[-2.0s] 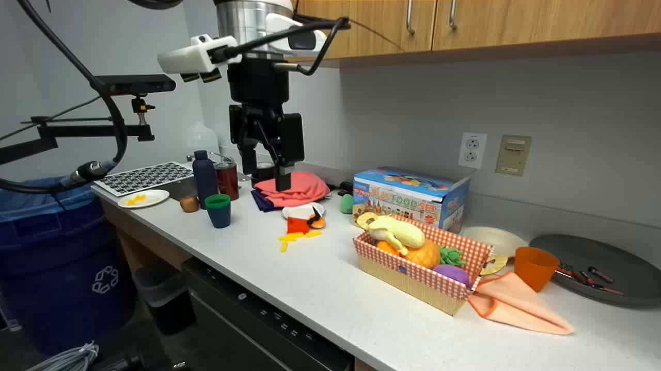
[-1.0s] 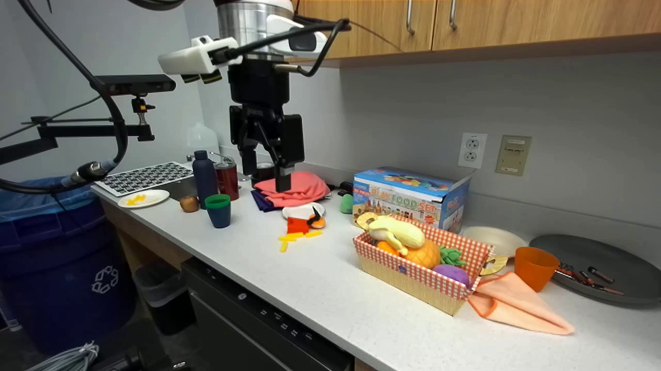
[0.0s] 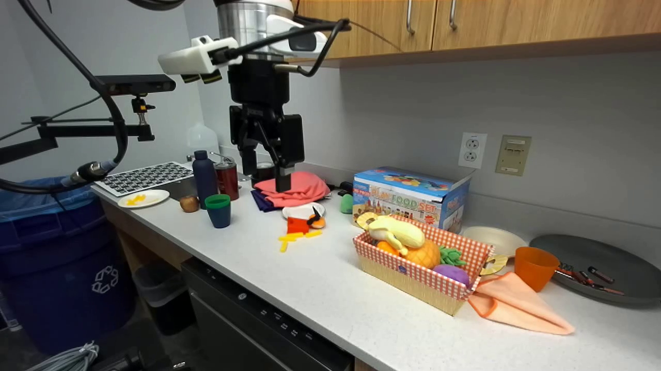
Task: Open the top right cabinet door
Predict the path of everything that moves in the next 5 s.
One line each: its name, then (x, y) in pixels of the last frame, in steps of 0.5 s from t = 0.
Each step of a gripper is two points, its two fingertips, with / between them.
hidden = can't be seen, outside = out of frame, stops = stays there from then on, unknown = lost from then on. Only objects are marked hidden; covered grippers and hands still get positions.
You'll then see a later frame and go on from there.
black robot gripper: (250, 172)/(283, 190) (252, 166)/(285, 182) (259, 130)/(293, 140) (264, 89)/(299, 93) outside outside outside (360, 14)/(403, 4) outside outside outside

